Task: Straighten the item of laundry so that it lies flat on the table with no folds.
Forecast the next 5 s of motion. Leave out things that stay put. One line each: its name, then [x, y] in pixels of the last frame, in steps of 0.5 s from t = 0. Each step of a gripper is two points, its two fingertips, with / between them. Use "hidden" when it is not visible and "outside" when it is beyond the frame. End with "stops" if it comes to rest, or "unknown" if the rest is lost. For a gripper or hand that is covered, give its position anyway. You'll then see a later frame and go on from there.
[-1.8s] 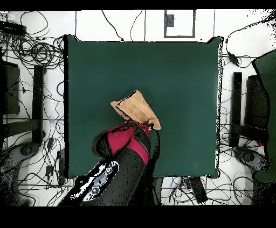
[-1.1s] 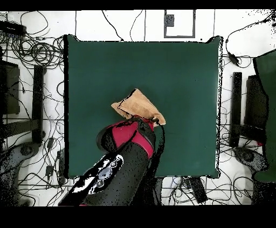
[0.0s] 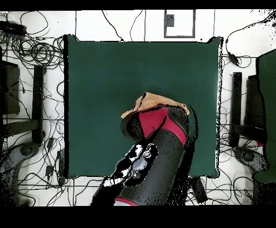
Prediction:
tan towel: [154, 111] [156, 111] [160, 114] [162, 114] [162, 113] [161, 113] [160, 113] [157, 113] [155, 113] [154, 113] hidden
gripper: [182, 108]/[183, 109] [181, 106]/[181, 106] [178, 110]/[179, 110] [181, 110]/[181, 110] [182, 108]/[182, 108] [182, 108]/[183, 108] [182, 104]/[182, 104] [187, 104]/[187, 104] [179, 102]/[179, 102] [155, 115]/[156, 115] [156, 118]/[157, 118]

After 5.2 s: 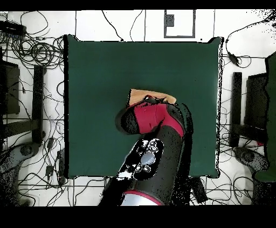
tan towel: [151, 108] [151, 107] [155, 105] [169, 105] [176, 104] [176, 105] [174, 107] [172, 108] [172, 108] [173, 107] [177, 105]
gripper: [166, 100]/[166, 100] [163, 98]/[163, 98] [173, 96]/[173, 96] [200, 94]/[200, 94] [205, 81]/[205, 81] [202, 81]/[203, 81] [201, 99]/[201, 99] [200, 100]/[200, 101] [199, 100]/[199, 100] [200, 99]/[200, 100] [204, 94]/[204, 94]

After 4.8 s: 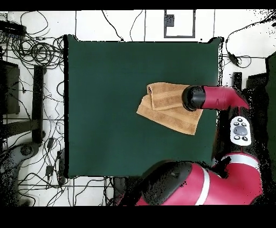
tan towel: [174, 107] [181, 102] [182, 101] stops
gripper: [201, 97]/[202, 98] [207, 85]/[208, 85] [208, 78]/[208, 78] [207, 79]/[207, 79] [202, 78]/[202, 78] [194, 75]/[194, 75] [192, 75]/[192, 75] [190, 74]/[198, 77] [191, 75]/[199, 78] [195, 78]/[202, 82] [194, 80]/[200, 86]

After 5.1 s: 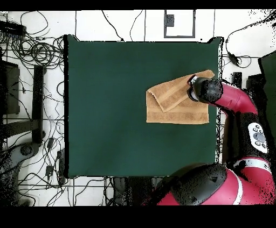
tan towel: [180, 99] [180, 99] [171, 103] [166, 106] [165, 106] [164, 106] [163, 107] [163, 107] [162, 107] [161, 107] [156, 111]
gripper: [194, 80]/[200, 86] [194, 80]/[200, 86] [190, 82]/[194, 88] [180, 85]/[184, 92] [178, 85]/[181, 92] [177, 85]/[179, 92] [175, 89]/[175, 89] [175, 89]/[175, 89] [173, 84]/[175, 92] [173, 84]/[175, 92] [168, 86]/[168, 94]

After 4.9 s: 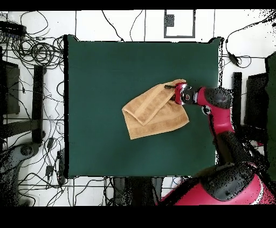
tan towel: [157, 110] [154, 112] [153, 112] [148, 109] [139, 108] stops
gripper: [164, 89]/[163, 97] [161, 89]/[161, 97] [159, 88]/[160, 95] [153, 82]/[152, 89] [137, 82]/[138, 88] [129, 85]/[134, 90] [134, 93]/[142, 96] [162, 90]/[170, 94] [184, 90]/[188, 96] stops

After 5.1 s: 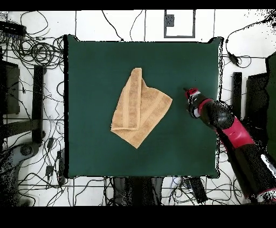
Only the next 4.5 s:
tan towel: [139, 109] [139, 109] [137, 111] [131, 115] [125, 120] stops
gripper: [186, 89]/[188, 96] [185, 86]/[186, 93] [175, 85]/[175, 92] [141, 96]/[144, 103] [137, 103]/[139, 109] [138, 110]/[138, 110] [138, 112]/[138, 112] [141, 114]/[141, 114] [152, 106]/[152, 106] [173, 95]/[173, 95]

